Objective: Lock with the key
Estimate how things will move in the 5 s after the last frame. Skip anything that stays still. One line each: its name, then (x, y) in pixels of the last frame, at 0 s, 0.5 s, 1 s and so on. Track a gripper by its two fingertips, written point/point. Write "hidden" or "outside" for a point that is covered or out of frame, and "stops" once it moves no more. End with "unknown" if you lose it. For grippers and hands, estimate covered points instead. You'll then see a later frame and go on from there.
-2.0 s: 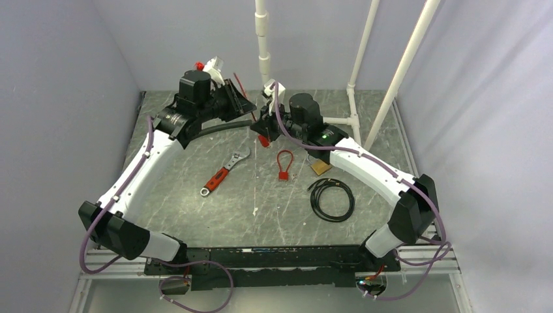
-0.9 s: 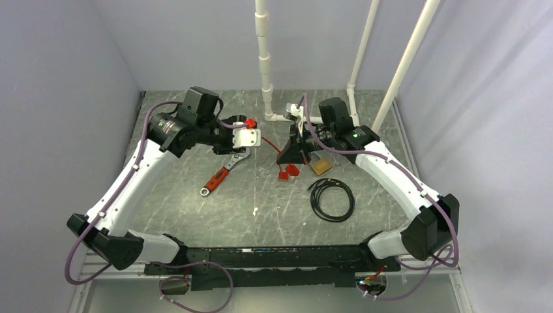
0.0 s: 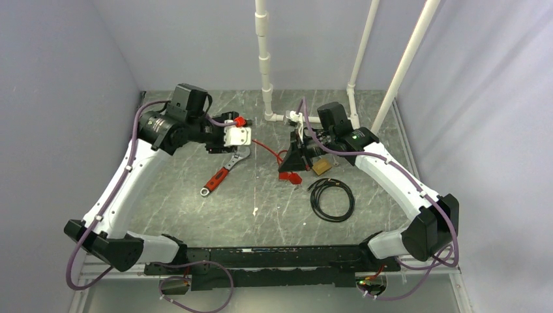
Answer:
red cable padlock: (276, 158) (280, 163) (281, 163) (277, 157) (274, 152) (278, 149) (279, 148) (282, 142) (287, 138) stops
small keys: (301, 188) (303, 190) (302, 189) (294, 184) (287, 180) hidden hidden hidden hidden hidden hidden
robot's left gripper: (237, 129)/(237, 146) (245, 135)/(244, 145) (248, 143)/(248, 143) (247, 145)/(247, 145) (253, 137)/(253, 137) (257, 135)/(257, 135) (256, 133)/(256, 133) (266, 136)/(266, 136) (283, 131)/(283, 131) (289, 129)/(289, 129) (289, 129)/(289, 130)
robot's right gripper: (279, 170)/(279, 169) (279, 172)/(279, 171) (279, 172)/(279, 172) (285, 174)/(286, 159) (290, 184)/(290, 165) (289, 180)/(289, 168) (289, 176)/(289, 172) (287, 167)/(287, 162) (282, 162)/(283, 157) stops

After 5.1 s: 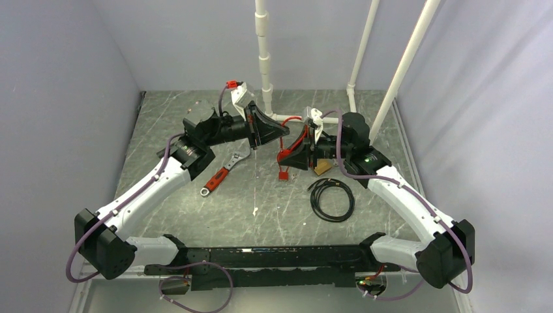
robot's right gripper: (278, 162)/(279, 157) (277, 162)/(277, 157) (278, 163)/(278, 159) (278, 164)/(278, 161) (278, 161)/(278, 157) (279, 162)/(280, 159) (281, 161)/(281, 158) (279, 158)/(280, 155) (280, 148)/(280, 141) (279, 152)/(279, 139) (274, 154)/(275, 148)

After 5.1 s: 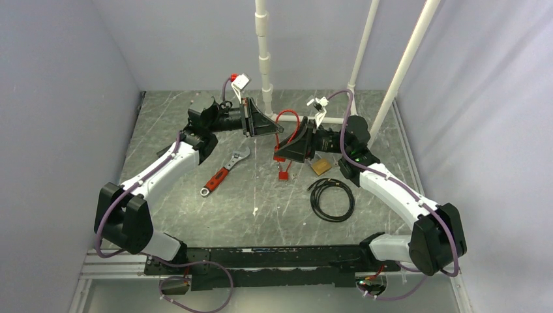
red cable padlock: (286, 137) (289, 128) (293, 118) (296, 108) (297, 107) (298, 106) (299, 106) (298, 105) (297, 102) (302, 98) (303, 96)
small keys: (279, 167) (280, 158) (281, 147) (282, 136) (283, 136) (284, 137) (285, 138) (286, 138) (286, 135) (288, 131) (288, 129)
robot's left gripper: (283, 129)/(283, 129) (283, 128)/(283, 128) (269, 119)/(272, 122) (271, 123)/(273, 128) (283, 131)/(284, 135) (284, 131)/(285, 132) (288, 132)/(288, 132) (287, 136)/(287, 136) (287, 138)/(287, 138) (287, 142)/(286, 147) (278, 129)/(280, 140)
robot's right gripper: (274, 152)/(275, 148) (273, 151)/(274, 148) (277, 141)/(277, 139) (282, 119)/(283, 118) (282, 117)/(283, 116) (282, 116)/(283, 115) (284, 117)/(284, 115) (283, 119)/(282, 117) (283, 120)/(282, 118) (285, 113)/(284, 110) (288, 110)/(288, 107)

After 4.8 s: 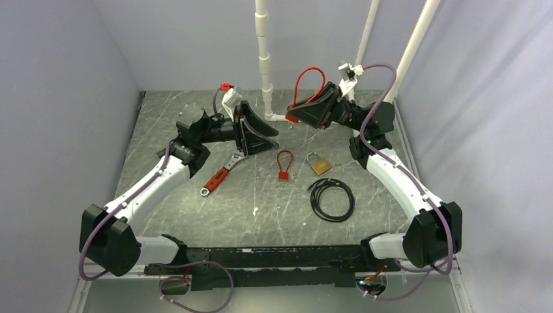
red cable padlock: (304, 95) (301, 98) (298, 101) (296, 103) (295, 104) (298, 99) (304, 89) (310, 78) (295, 97) (271, 127) (253, 156)
small keys: (289, 128) (287, 131) (285, 134) (284, 136) (284, 138) (285, 141) (288, 144) (292, 148) (264, 141) (230, 131) (215, 134)
robot's left gripper: (278, 132)/(279, 145) (286, 127)/(287, 136) (290, 130)/(290, 135) (292, 136)/(292, 136) (288, 135)/(288, 135) (286, 134)/(286, 134) (296, 136)/(296, 136) (293, 147)/(293, 147) (283, 156)/(283, 156) (228, 133)/(228, 133) (217, 137)/(217, 137)
robot's right gripper: (288, 110)/(288, 107) (285, 113)/(285, 110) (282, 116)/(282, 113) (282, 120)/(282, 117) (280, 118)/(280, 115) (280, 118)/(282, 116) (284, 115)/(284, 113) (290, 96)/(290, 93) (292, 96)/(292, 93) (259, 147)/(260, 146) (248, 168)/(250, 169)

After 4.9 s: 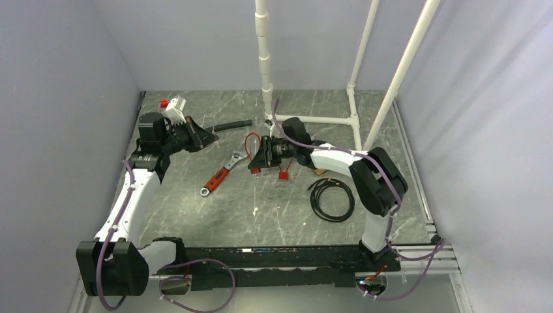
red cable padlock: (253, 154) (254, 161) (255, 164) (253, 167) stops
small keys: (215, 134) (215, 134) (216, 135) (216, 134) (220, 138) (233, 156) (237, 166) (233, 165) (234, 161) (244, 161) (264, 169)
robot's left gripper: (217, 137)/(217, 137) (217, 137)/(217, 137) (217, 137)/(217, 137) (218, 136)/(218, 136) (218, 137)/(218, 137) (231, 157)/(232, 157) (240, 168)/(240, 168) (235, 166)/(235, 166) (231, 158)/(231, 158) (239, 148)/(240, 148) (267, 168)/(267, 168)
robot's right gripper: (249, 167)/(251, 167) (248, 172)/(251, 173) (248, 173)/(252, 175) (245, 174)/(255, 177) (243, 172)/(255, 178) (247, 167)/(258, 174) (248, 167)/(259, 174) (248, 167)/(260, 175) (247, 168)/(260, 176) (247, 166)/(259, 173) (271, 160)/(282, 157)

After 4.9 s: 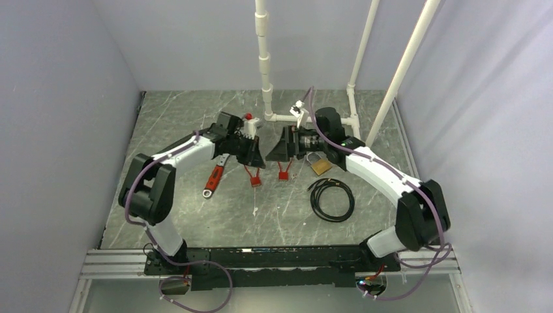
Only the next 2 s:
robot's left gripper: (264, 166)/(264, 166) (272, 173)/(273, 173) (266, 168)/(277, 171) (226, 140)/(244, 147) (186, 158)/(210, 166)
robot's right gripper: (266, 157)/(277, 155) (287, 163)/(300, 161) (290, 162)/(303, 158) (307, 161)/(324, 147) (329, 168)/(352, 155)

